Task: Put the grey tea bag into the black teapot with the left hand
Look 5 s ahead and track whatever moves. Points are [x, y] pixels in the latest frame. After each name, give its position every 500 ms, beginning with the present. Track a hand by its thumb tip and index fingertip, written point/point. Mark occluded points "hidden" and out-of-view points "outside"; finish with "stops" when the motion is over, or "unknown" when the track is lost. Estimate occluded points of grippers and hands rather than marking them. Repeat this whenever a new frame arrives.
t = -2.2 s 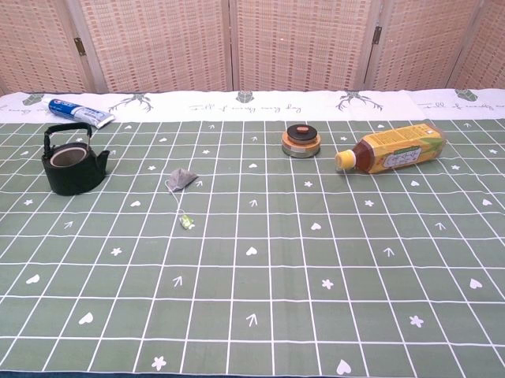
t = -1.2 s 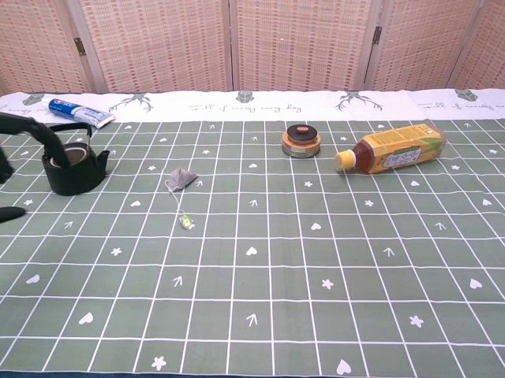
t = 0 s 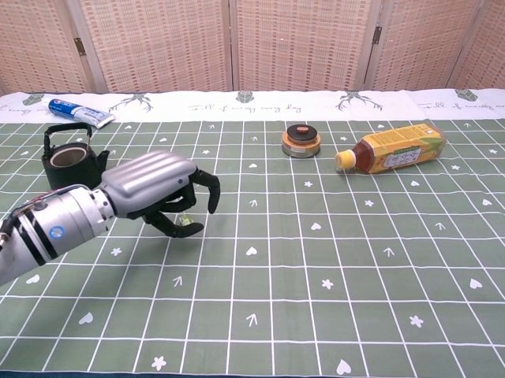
silver and black robot hand: [201, 227]/[211, 211] [198, 228]/[208, 215] [187, 229]/[198, 216] [176, 228]/[187, 215] [178, 227]/[184, 217] [180, 226]/[187, 216] [183, 224]/[192, 214] [185, 223]/[190, 214] [186, 223]/[188, 216] [190, 221]/[193, 217] [187, 208]/[190, 205]

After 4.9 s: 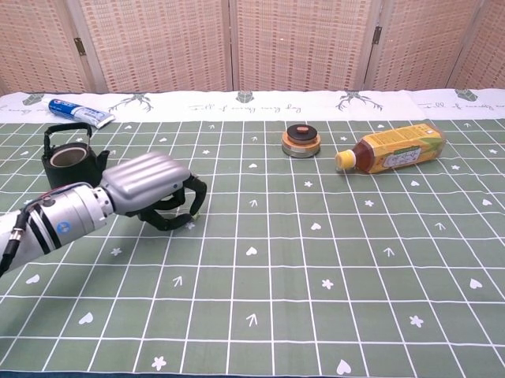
grey tea bag with string and tag: [181, 180] [181, 180] [186, 174] [134, 118] [127, 119] [97, 123] [73, 142] [69, 147] [69, 157] stops
silver and black robot hand: [190, 217]/[193, 213] [174, 176]/[178, 172] [144, 87]/[147, 82] [103, 16]/[107, 14] [79, 10]/[82, 6] [59, 23]/[62, 18] [42, 37]/[45, 32] [29, 58]/[32, 53] [32, 99]/[36, 94] [34, 125]/[44, 109] [8, 173]/[45, 98]

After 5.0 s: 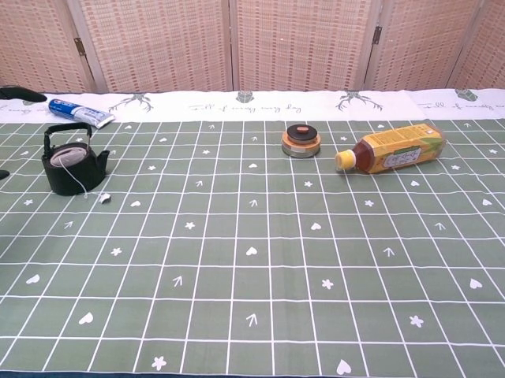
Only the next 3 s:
silver and black robot hand: [8, 173]/[45, 98] [21, 172]/[73, 135] [32, 180]/[79, 152] [34, 186]/[77, 157] [39, 192]/[77, 161] [42, 191]/[77, 158] [38, 180]/[78, 151]

